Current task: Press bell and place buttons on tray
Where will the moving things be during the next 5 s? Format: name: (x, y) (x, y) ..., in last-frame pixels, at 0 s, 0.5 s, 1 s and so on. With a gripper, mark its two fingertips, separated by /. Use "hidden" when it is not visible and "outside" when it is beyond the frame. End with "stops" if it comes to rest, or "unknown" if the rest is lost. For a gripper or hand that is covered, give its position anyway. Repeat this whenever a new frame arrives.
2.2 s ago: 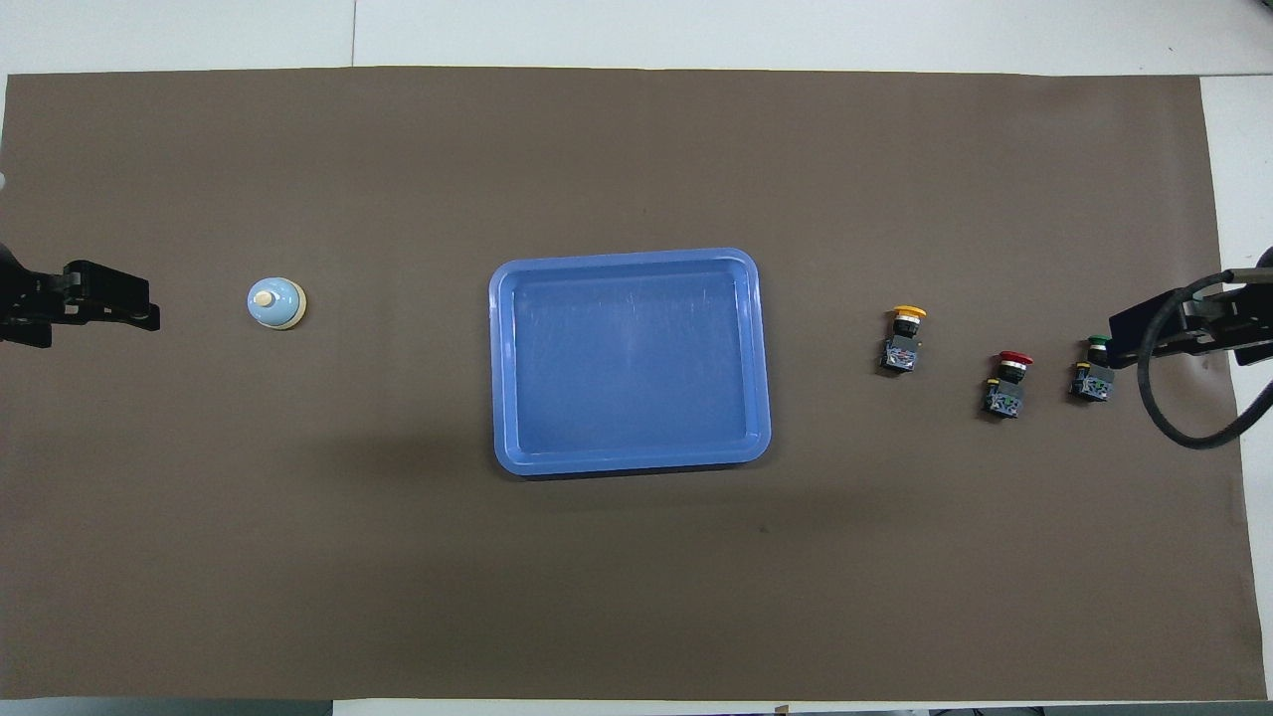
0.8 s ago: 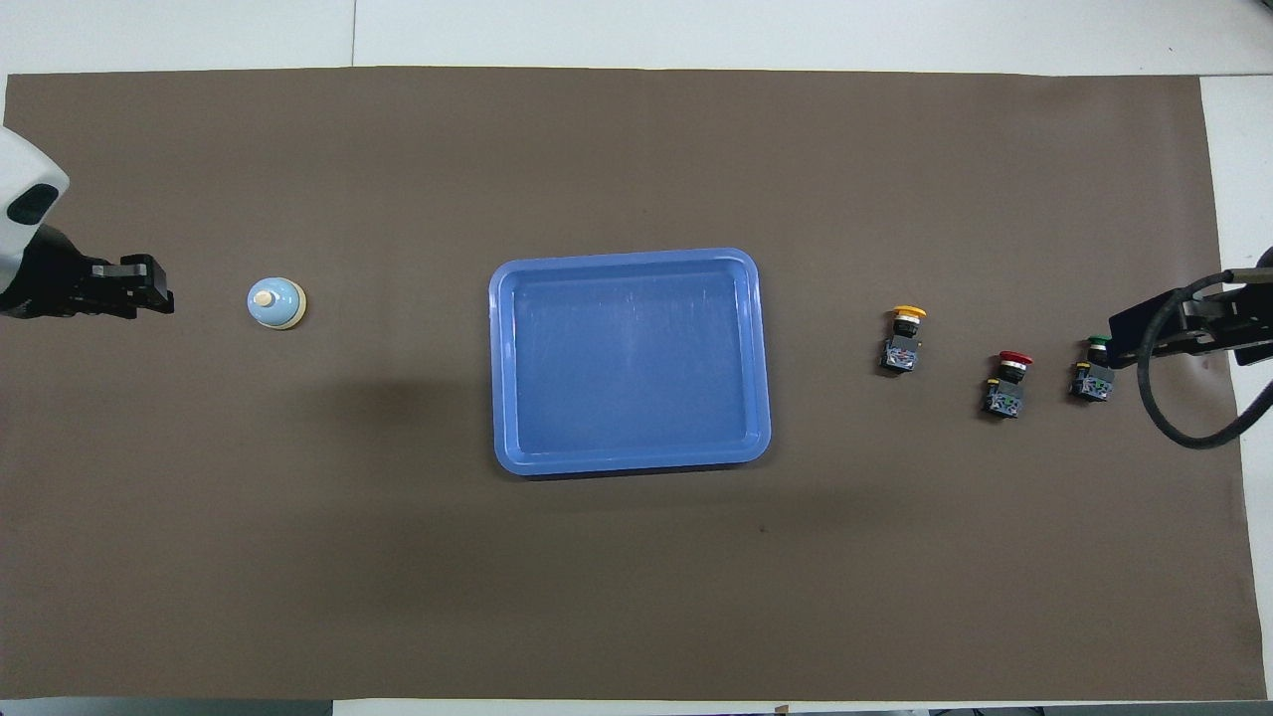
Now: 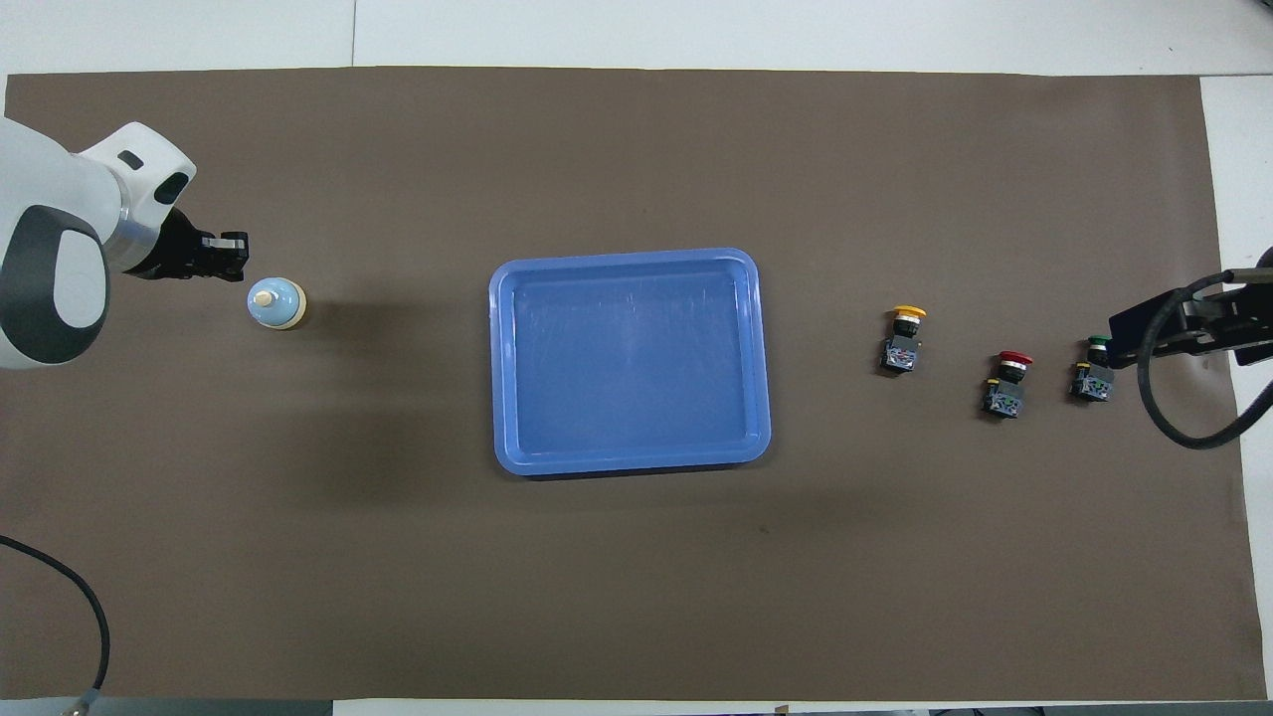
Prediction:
robot's left gripper: (232, 267)/(232, 267) (242, 272)/(241, 272) (256, 286)/(255, 286) (261, 285)/(260, 285) (191, 281)/(190, 281) (120, 322)/(66, 330) (129, 327)/(26, 341) (152, 339)/(52, 351) (140, 338)/(38, 352) (129, 339)/(25, 353) (129, 339)/(25, 353)
robot's right gripper: (1241, 349)/(1120, 353) (1241, 349)/(1120, 353) (1241, 349)/(1120, 353) (1241, 349)/(1120, 353) (1239, 349)/(1118, 353) (1145, 329)/(1039, 328) (1010, 327)/(925, 317) (952, 337)/(879, 324) (936, 341)/(868, 328) (933, 343)/(870, 330) (910, 340)/(879, 334)

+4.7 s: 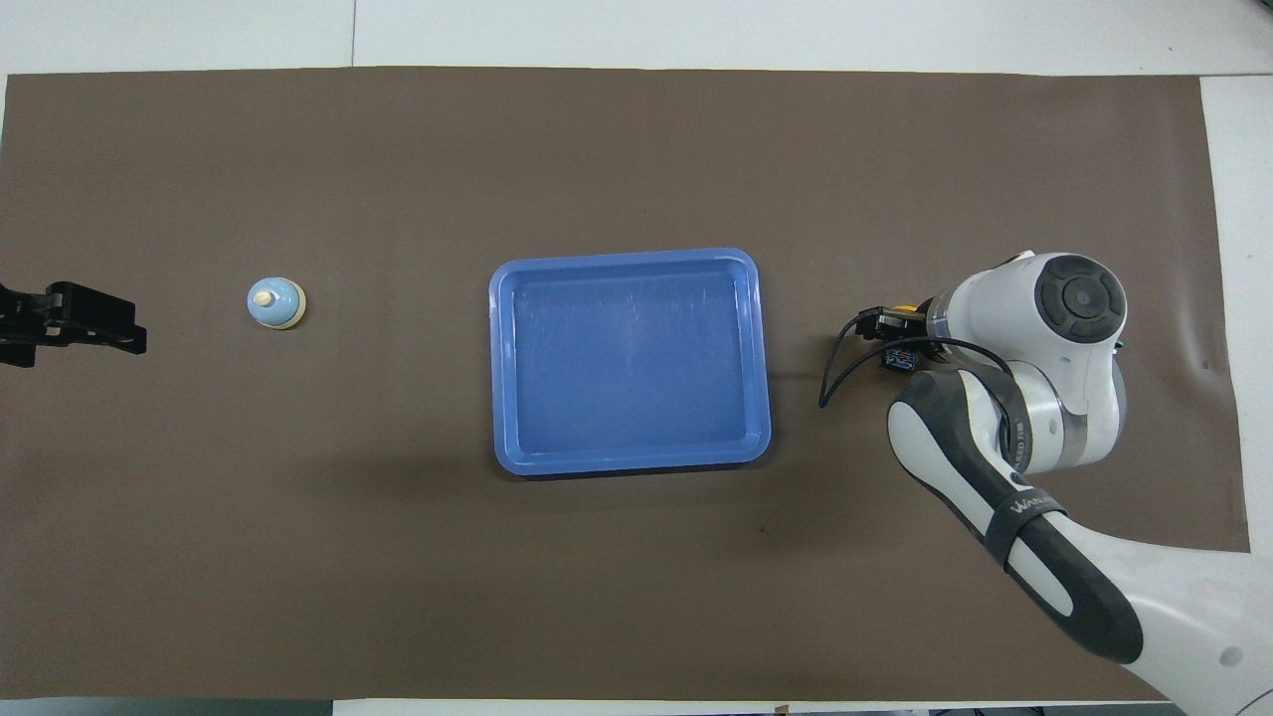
yellow-capped push button: (903, 340) (897, 336) (840, 310) (793, 299) (729, 329) (697, 345) stops
robot's right gripper: (921, 342)/(874, 332) (910, 338)/(880, 332) (889, 296)/(855, 289) (757, 321)/(723, 321) (726, 329)/(694, 329) (717, 346)/(674, 345) (805, 309)/(729, 297) (1002, 302)/(919, 290) (1076, 352)/(999, 338) (1052, 393)/(981, 379) (1041, 401)/(975, 388)

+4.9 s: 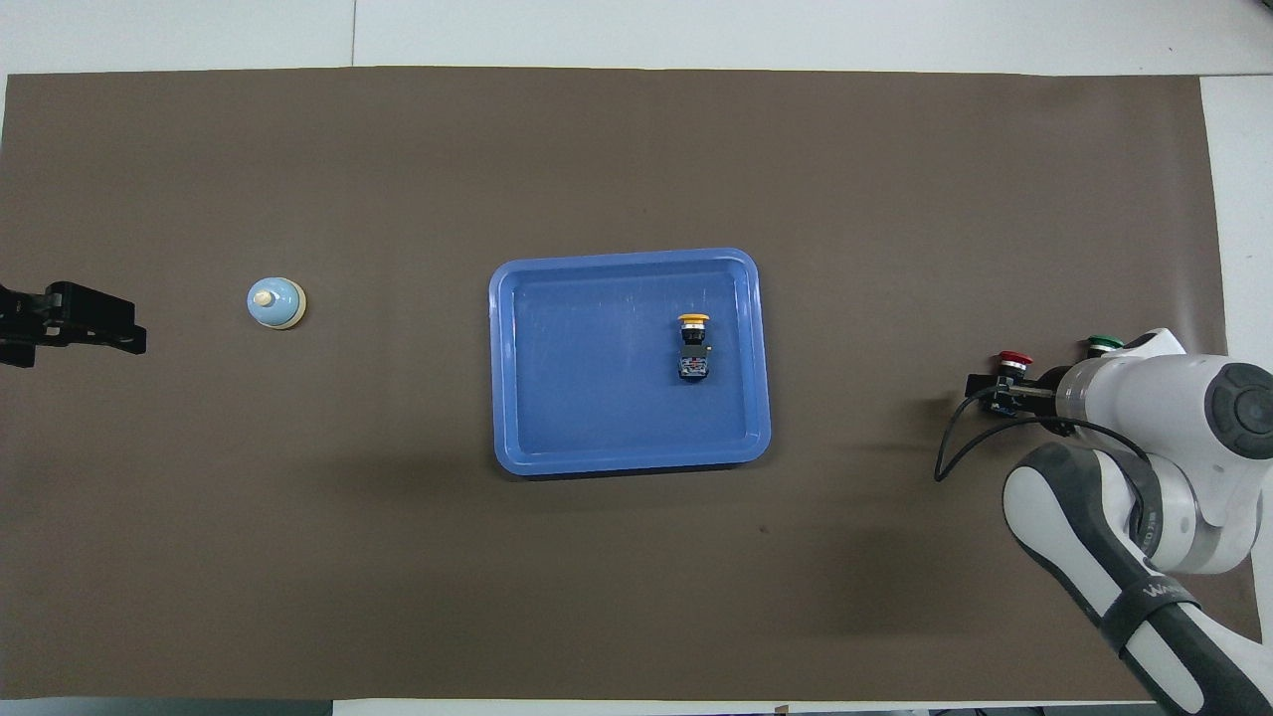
red-capped push button: (1006, 386) (1011, 384) (1008, 365) (914, 325) (790, 322) (667, 344) (635, 346) hidden (636, 346) stops
robot's right gripper: (1044, 401)/(975, 388) (1030, 398)/(989, 390) (1024, 384)/(994, 378) (914, 331)/(880, 325) (760, 346)/(726, 344) (673, 364)/(640, 363) (650, 359)/(621, 359) (672, 355)/(611, 353) (748, 316)/(669, 306) (970, 290)/(881, 277) (1129, 320)/(1044, 306)

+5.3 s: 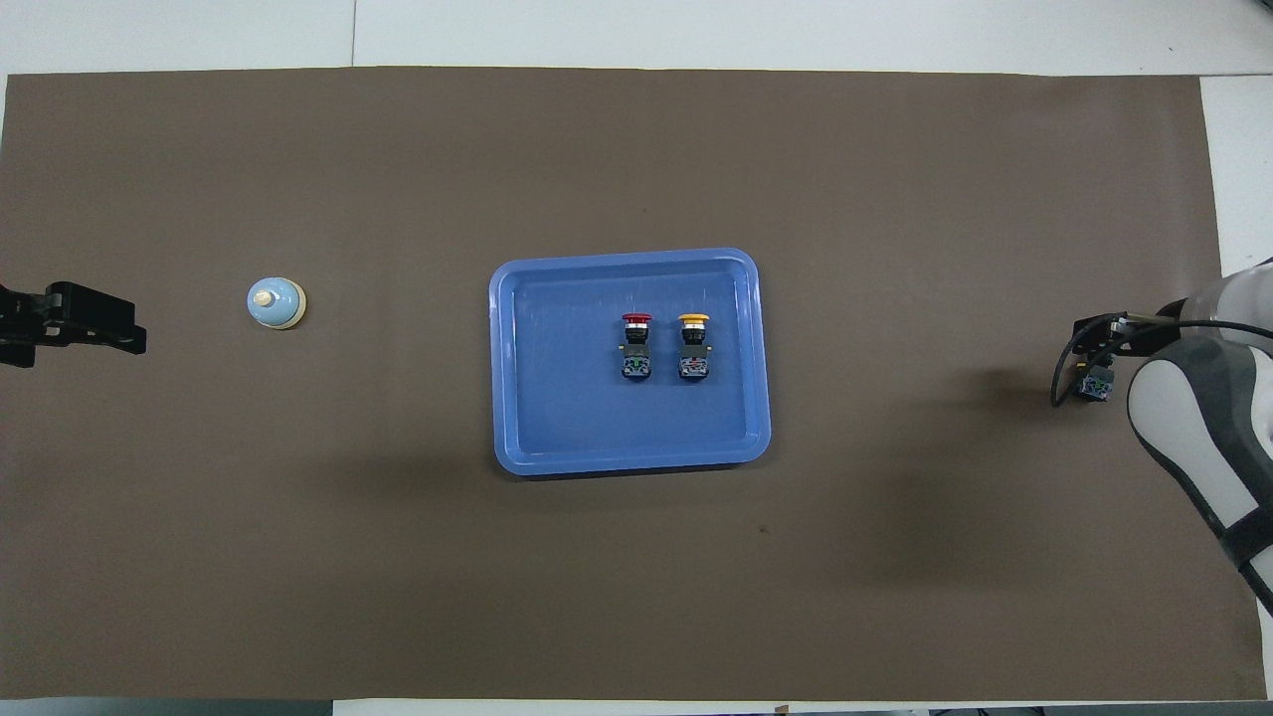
green-capped push button: (1094, 370) (1094, 370) (1094, 370) (1099, 368) (1076, 348) (897, 296) (724, 312) hidden hidden hidden (577, 370)
robot's right gripper: (1161, 357)/(1082, 342) (1151, 378)/(1078, 362) (1136, 383)/(1073, 369) (1114, 380)/(1083, 373) (1082, 350)/(1050, 346) (914, 309)/(881, 302) (725, 330)/(690, 325) (599, 369)/(566, 368) (595, 366)/(565, 366) (597, 379)/(562, 380) (619, 380)/(545, 377)

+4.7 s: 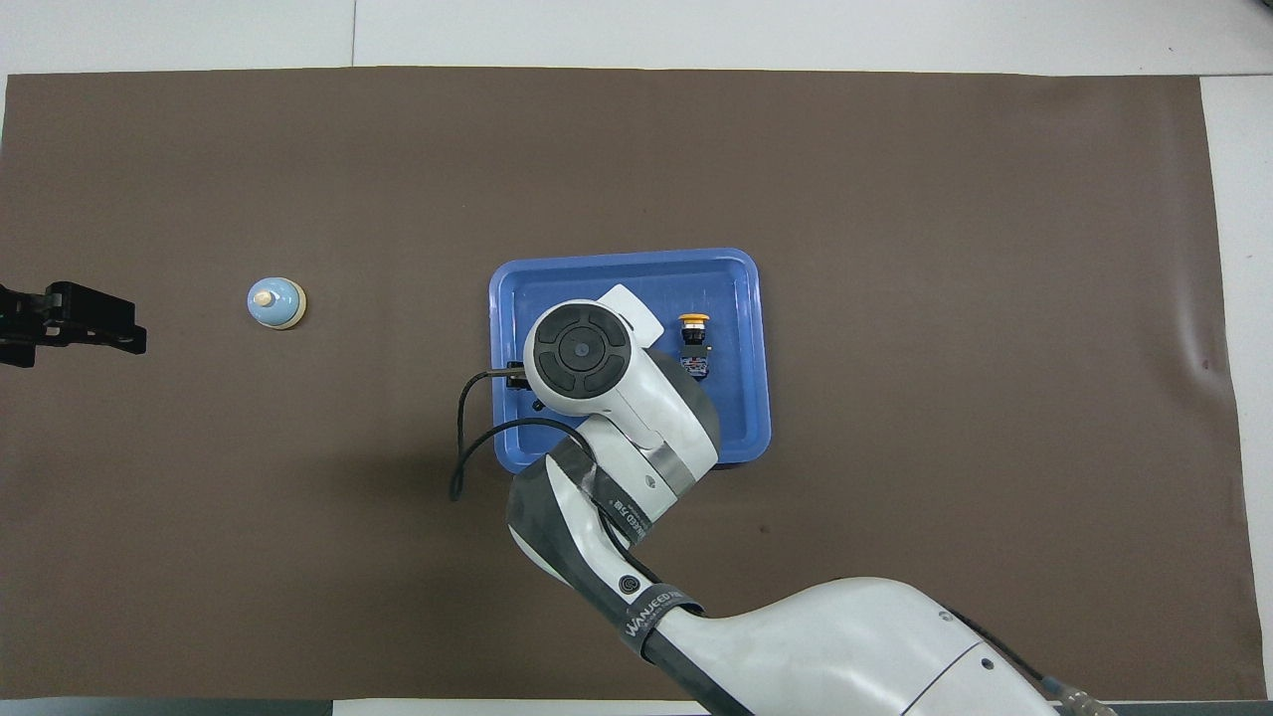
robot's left gripper: (128, 339)/(25, 353) (128, 339)/(25, 353) (128, 339)/(25, 353) (128, 339)/(25, 353) (128, 339)/(25, 353) (128, 339)/(25, 353) (110, 324)/(69, 330) (170, 276)/(169, 276) (227, 278)/(227, 278) (240, 285)/(239, 285) (256, 292)/(255, 292)
robot's right gripper: (606, 381)/(545, 380) (676, 344)/(597, 333) (909, 285)/(817, 275) (1113, 270)/(1014, 274) (1219, 311)/(1106, 317) (1237, 320)/(1123, 324) (1252, 324)/(1137, 327) (1240, 326)/(1125, 331) (1245, 327)/(1129, 331) (1239, 330)/(1124, 334) (1232, 331)/(1117, 337)

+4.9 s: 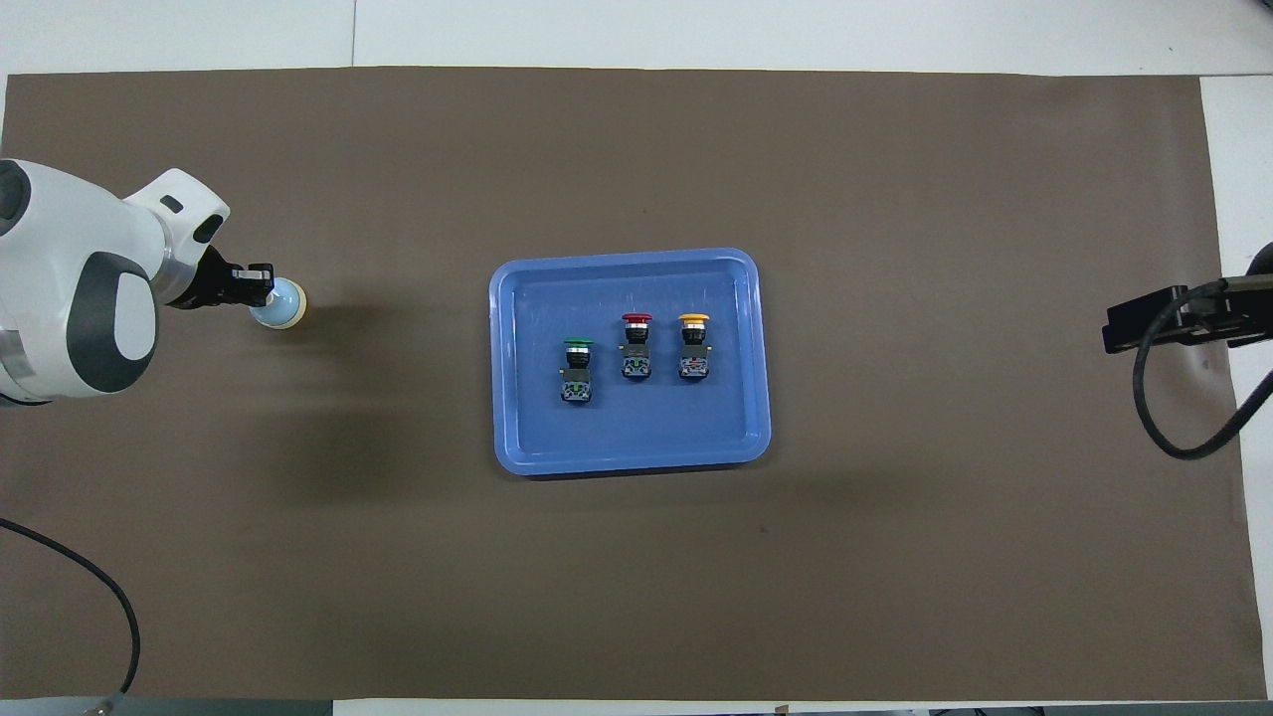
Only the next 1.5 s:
robot's left gripper: (256, 292)/(255, 292) (249, 288)/(248, 288) (154, 285)/(137, 288) (153, 316)/(55, 327)

